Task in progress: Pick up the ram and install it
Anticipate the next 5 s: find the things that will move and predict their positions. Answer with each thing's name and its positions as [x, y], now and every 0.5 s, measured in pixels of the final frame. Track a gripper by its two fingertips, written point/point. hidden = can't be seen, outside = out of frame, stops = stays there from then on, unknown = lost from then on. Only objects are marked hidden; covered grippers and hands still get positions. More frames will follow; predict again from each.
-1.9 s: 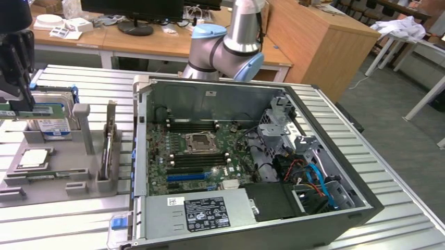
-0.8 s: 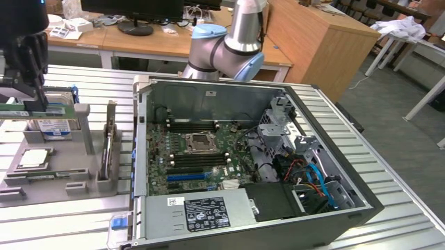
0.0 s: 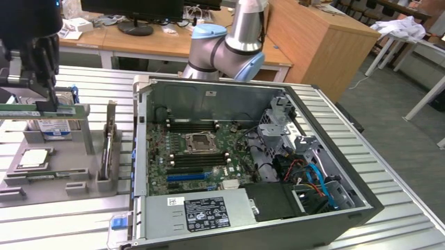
green RAM stick: [32, 112] [40, 112] [46, 112] [53, 112] [59, 112] [66, 112] [73, 112] [79, 112] [86, 113] [93, 113] [99, 113]
gripper: [50, 108]/[49, 108] [57, 108]/[56, 109] [63, 108]/[63, 109] [70, 108]/[70, 109] [77, 108]/[76, 109] [83, 108]/[83, 109] [91, 109]/[91, 109] [98, 109]/[98, 110] [104, 109]/[103, 110] [108, 109]/[108, 110] [115, 109]/[115, 110]

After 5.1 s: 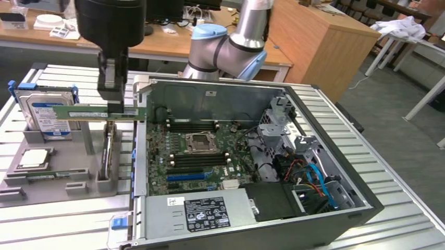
green RAM stick: [101, 113] [109, 113] [118, 114] [128, 114] [136, 114] [144, 114] [154, 114] [164, 115] [168, 115] [172, 115] [177, 115]
gripper: [116, 109]/[116, 110] [125, 110]/[125, 110] [133, 110]/[133, 111] [143, 110]/[143, 111] [151, 110]/[151, 111] [159, 110]/[159, 111] [166, 111]/[166, 111] [178, 111]/[178, 112] [180, 111]/[180, 112] [184, 111]/[184, 112] [187, 111]/[188, 112]

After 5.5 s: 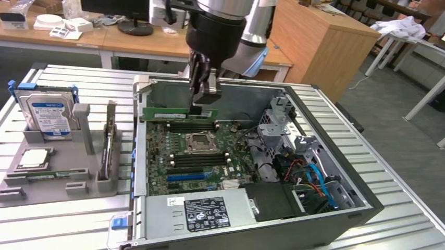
green RAM stick: [181, 115] [187, 115] [193, 115] [199, 115] [204, 115] [205, 115] [205, 115] [205, 115] [206, 116] [209, 116] [213, 116]
gripper: [193, 112]/[193, 112] [200, 112]/[200, 113] [207, 112]/[207, 113] [214, 112]/[214, 113] [216, 113]/[216, 113] [217, 113]/[217, 113] [218, 113]/[218, 113] [218, 113]/[218, 113] [218, 113]/[218, 113] [221, 113]/[222, 114] [225, 113]/[226, 114]

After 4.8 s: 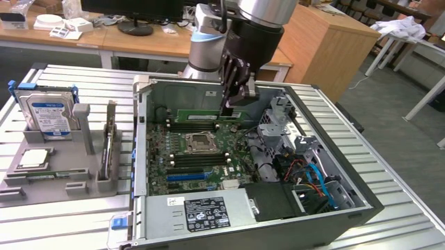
green RAM stick: [211, 116] [214, 116] [216, 116] [215, 114] [213, 110] [212, 105] [211, 102] [210, 101] [210, 101] [209, 104] [208, 107]
gripper: [224, 113]/[224, 114] [227, 113]/[227, 114] [228, 113]/[228, 114] [227, 112]/[227, 112] [225, 107]/[226, 108] [224, 103]/[224, 103] [222, 99]/[222, 100] [221, 98]/[222, 98] [221, 98]/[222, 99] [221, 101]/[221, 102] [220, 104]/[220, 105]

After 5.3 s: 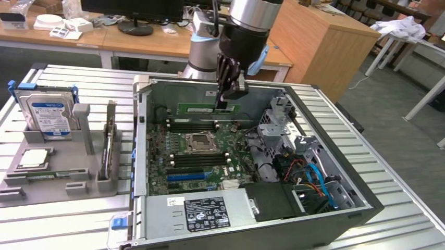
green RAM stick: [208, 109] [207, 111] [208, 111] [208, 111] [209, 112] [209, 112] [209, 112] [209, 112] [209, 115] [208, 118] [208, 120]
gripper: [219, 107]/[219, 107] [219, 108]/[219, 109] [219, 108]/[219, 109] [220, 109]/[220, 109] [221, 109]/[221, 110] [221, 109]/[221, 110] [221, 110]/[221, 110] [221, 110]/[221, 111] [220, 112]/[220, 113] [219, 116]/[219, 116] [219, 118]/[219, 119]

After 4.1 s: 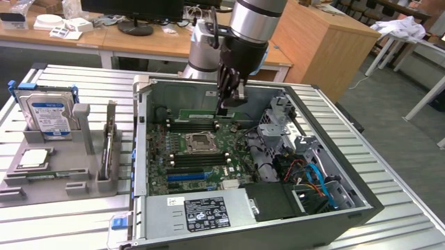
green RAM stick: [209, 115] [208, 118] [208, 121] [207, 123] [207, 124] [207, 126] stops
gripper: [220, 113]/[220, 114] [219, 116]/[219, 117] [218, 119]/[219, 119] [218, 121]/[218, 121] [217, 122]/[218, 123] [217, 124]/[217, 124] [217, 125]/[217, 125] stops

